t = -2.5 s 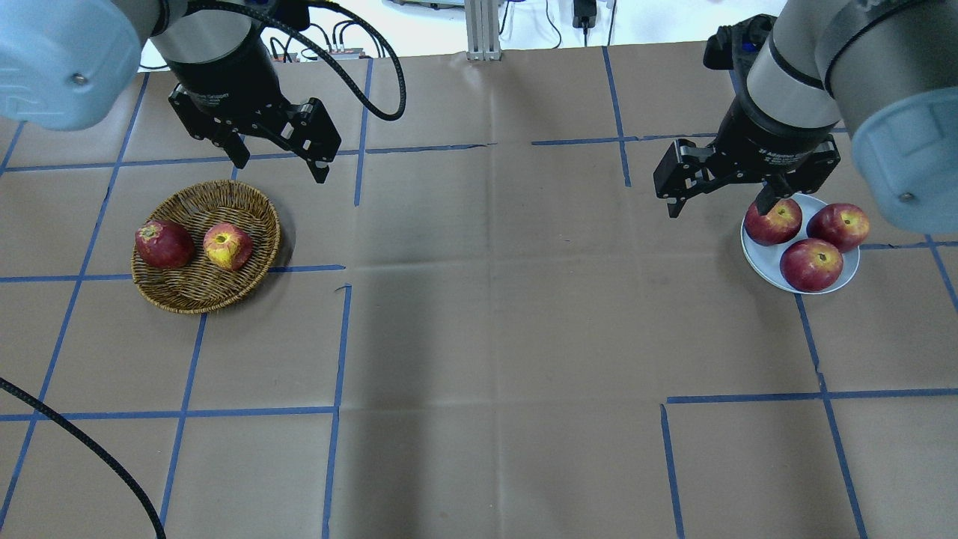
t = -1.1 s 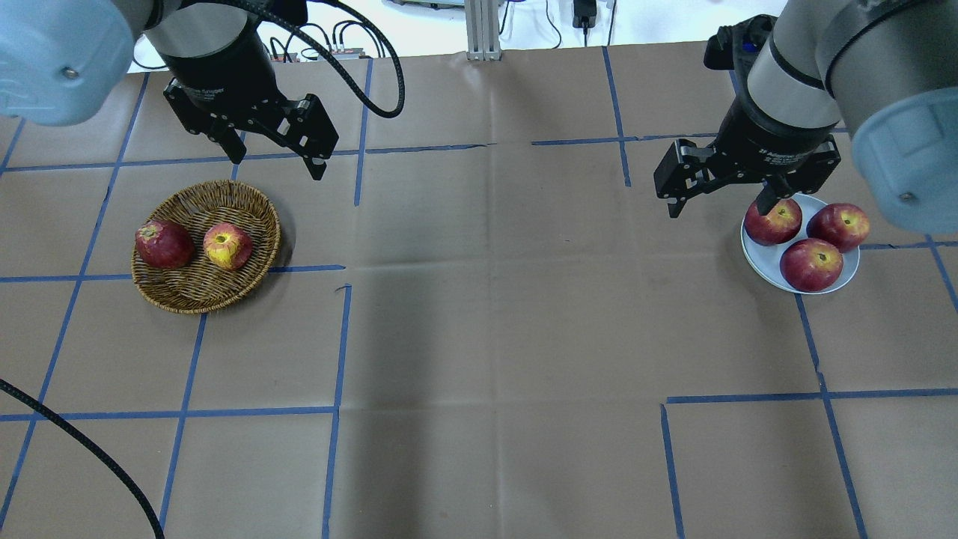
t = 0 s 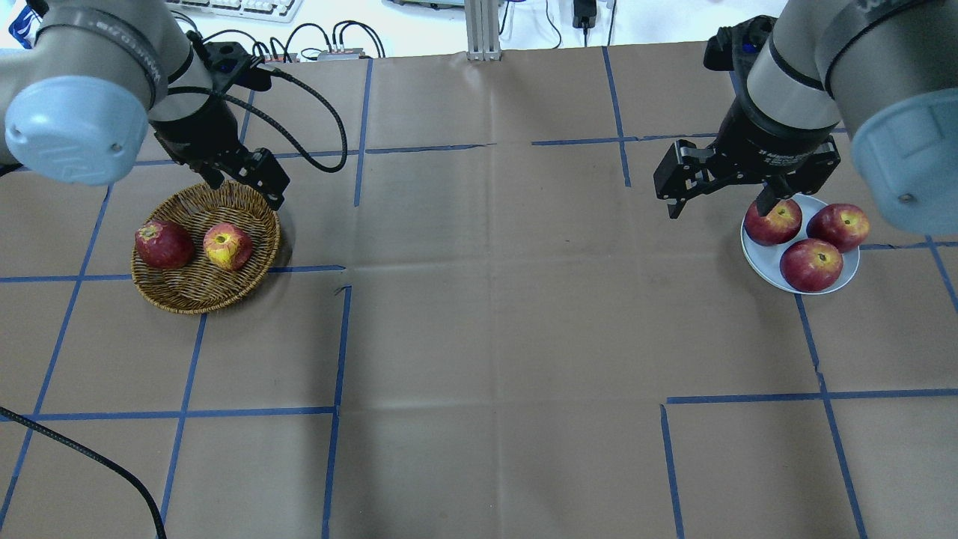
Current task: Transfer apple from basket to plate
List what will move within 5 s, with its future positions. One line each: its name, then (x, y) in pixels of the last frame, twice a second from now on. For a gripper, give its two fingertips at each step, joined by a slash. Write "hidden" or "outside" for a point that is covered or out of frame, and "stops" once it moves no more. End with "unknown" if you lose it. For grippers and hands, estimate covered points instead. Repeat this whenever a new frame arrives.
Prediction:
red-yellow apple: (228, 246) (228, 246) (228, 246) (228, 246) (235, 232) (315, 205) (412, 217) (478, 240) (489, 246) stops
robot's left gripper: (221, 183)/(277, 202) (187, 226)/(233, 244) (195, 236)/(238, 251) (208, 239)/(248, 252) (226, 232)/(249, 240) (300, 195)/(329, 199) (418, 216)/(448, 218) (472, 239)/(500, 240) (473, 244)/(501, 246) (475, 241)/(502, 243) (468, 237)/(507, 240)

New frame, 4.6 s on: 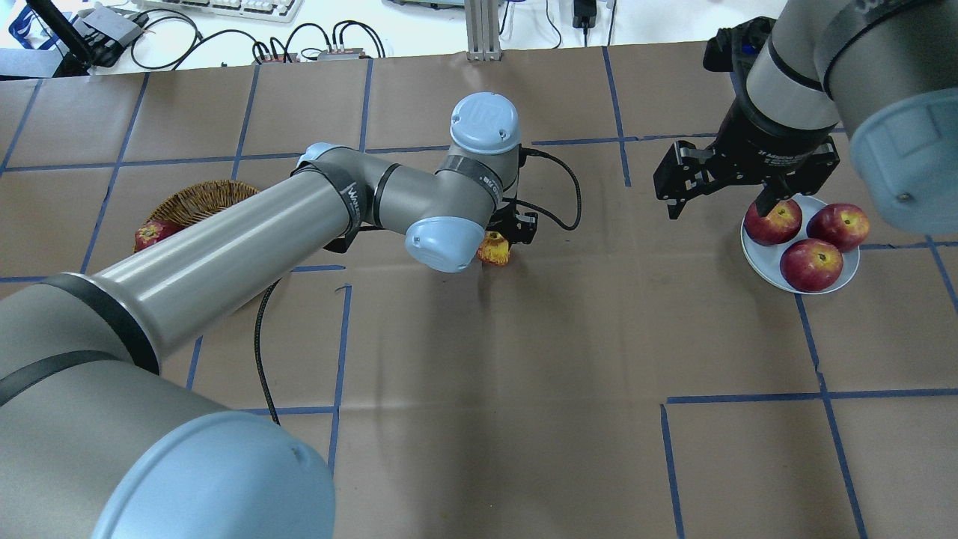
robot's left gripper: (475, 240)/(503, 242) (466, 237)/(507, 240) (453, 216)/(506, 220) (367, 187)/(431, 192) (252, 183)/(325, 190) (228, 178)/(306, 186) (229, 179)/(307, 186) (249, 189)/(325, 191) (246, 189)/(323, 191) (240, 186)/(317, 188) (238, 190)/(315, 193)
robot's right gripper: (670, 210)/(749, 209) (670, 210)/(749, 209) (670, 210)/(749, 209) (669, 210)/(749, 209) (662, 198)/(741, 198) (583, 198)/(657, 200) (492, 202)/(557, 206) (467, 222)/(524, 225) (471, 231)/(523, 233) (464, 237)/(514, 239) (473, 239)/(506, 240)

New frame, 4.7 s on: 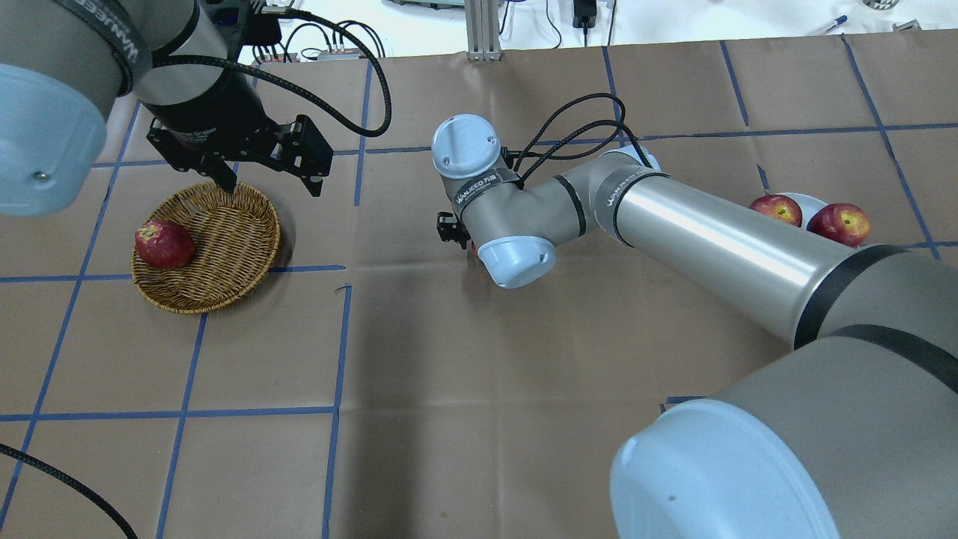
red-yellow apple: hidden hidden (560, 206) (708, 199) (826, 213) (835, 214) (834, 214) (830, 218) stops
robot's right gripper: (466, 239)/(512, 241) (477, 234)/(506, 235) (532, 202)/(563, 202) (685, 195)/(720, 193) (788, 215)/(823, 212) (808, 212)/(840, 208) (799, 214)/(830, 211) (796, 222)/(829, 218) (801, 206)/(860, 200) (788, 191)/(858, 184) (685, 206)/(759, 200)

